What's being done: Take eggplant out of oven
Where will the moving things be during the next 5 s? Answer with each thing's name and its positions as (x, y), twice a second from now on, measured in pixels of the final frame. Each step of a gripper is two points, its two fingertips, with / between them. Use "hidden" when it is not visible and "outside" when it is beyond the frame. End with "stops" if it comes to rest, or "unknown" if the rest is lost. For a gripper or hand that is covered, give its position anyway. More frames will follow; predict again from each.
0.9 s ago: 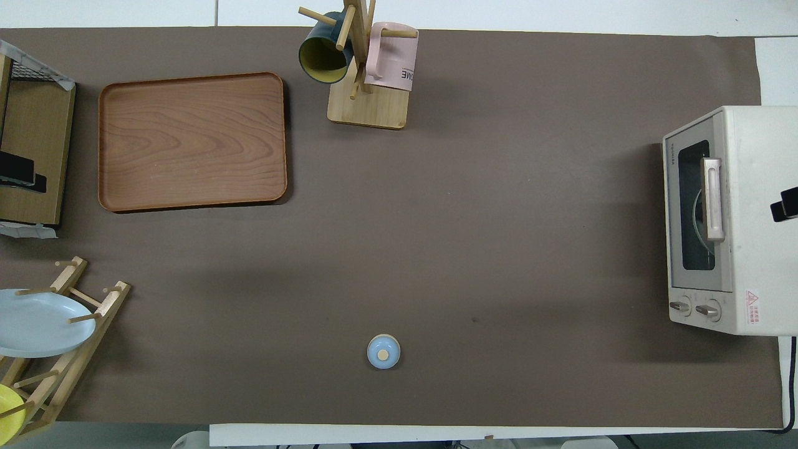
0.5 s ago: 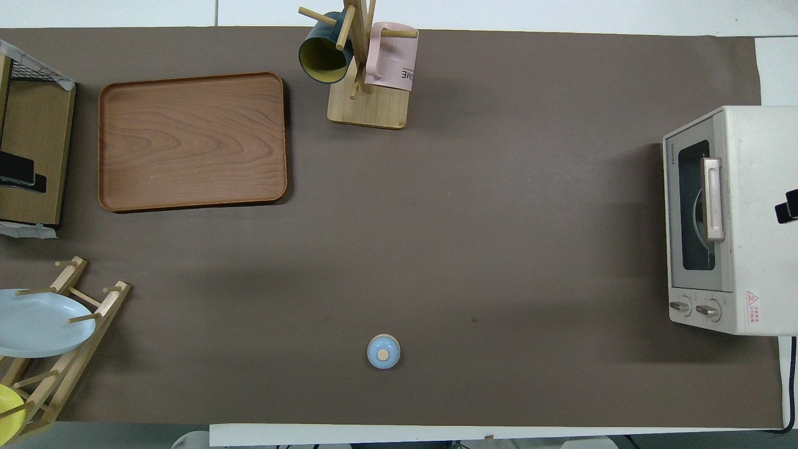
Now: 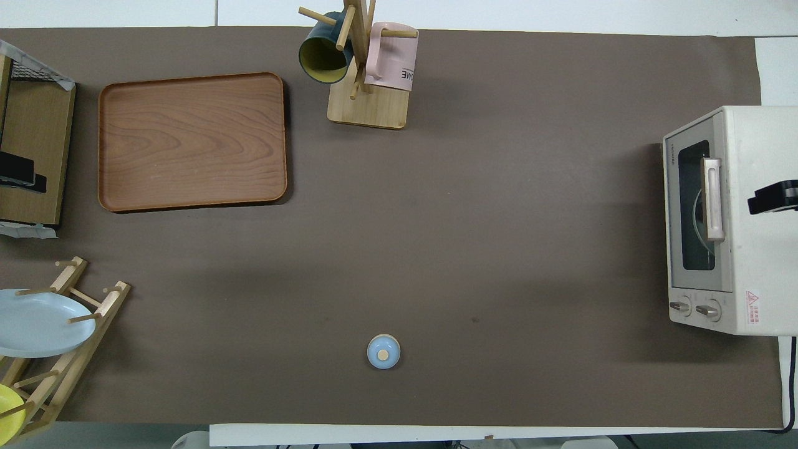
oven door: (696, 205) (696, 205) (683, 205) (642, 209) (628, 212) stops
green plate: (706, 223) (706, 223) hidden (706, 223) (706, 223) (683, 224) (682, 224) hidden (504, 209) (404, 218) (379, 221)
dark purple eggplant: hidden hidden hidden hidden hidden (678, 217) (677, 221) hidden (516, 225) (416, 232) (381, 227)
robot's left gripper: (35, 184)/outside (35, 184)/outside (35, 184)/outside (35, 184)/outside (35, 184)/outside (35, 184)/outside (35, 184)/outside (35, 184)/outside (35, 184)/outside (40, 185)/outside (174, 207)/(114, 208)
robot's right gripper: (796, 203)/(752, 207) (708, 207)/(707, 207) (695, 205)/(694, 205) (595, 184)/(595, 184) (562, 175)/(547, 175) (667, 193)/(636, 187) (658, 201)/(633, 197) (629, 200)/(626, 200) (443, 193)/(442, 193) (342, 207)/(338, 206) (445, 162)/(420, 154)

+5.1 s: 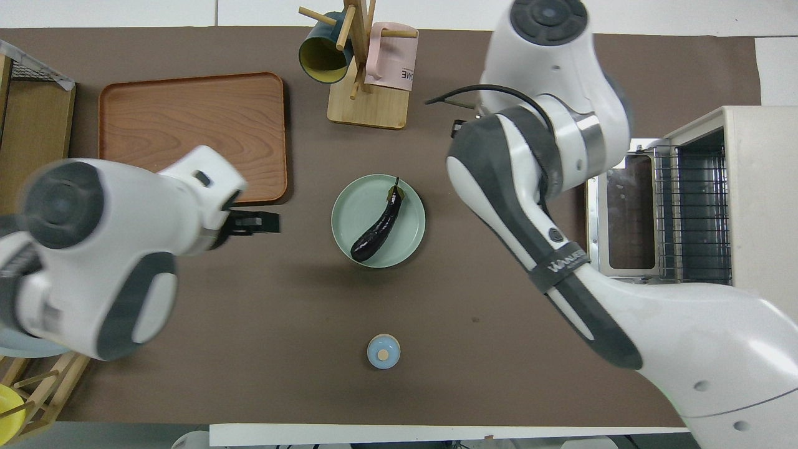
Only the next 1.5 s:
oven door: (627, 212) (627, 212) (645, 209) (679, 206)
dark purple eggplant: (378, 224) (378, 224) (379, 217) (260, 179)
robot's left gripper: (263, 224)/(210, 225) (395, 235)/(350, 231) (391, 220)/(371, 219) (251, 153)/(235, 152)
robot's right gripper: (491, 163)/(476, 159) (573, 215)/(572, 215) (586, 217)/(585, 217) (716, 194)/(707, 196)

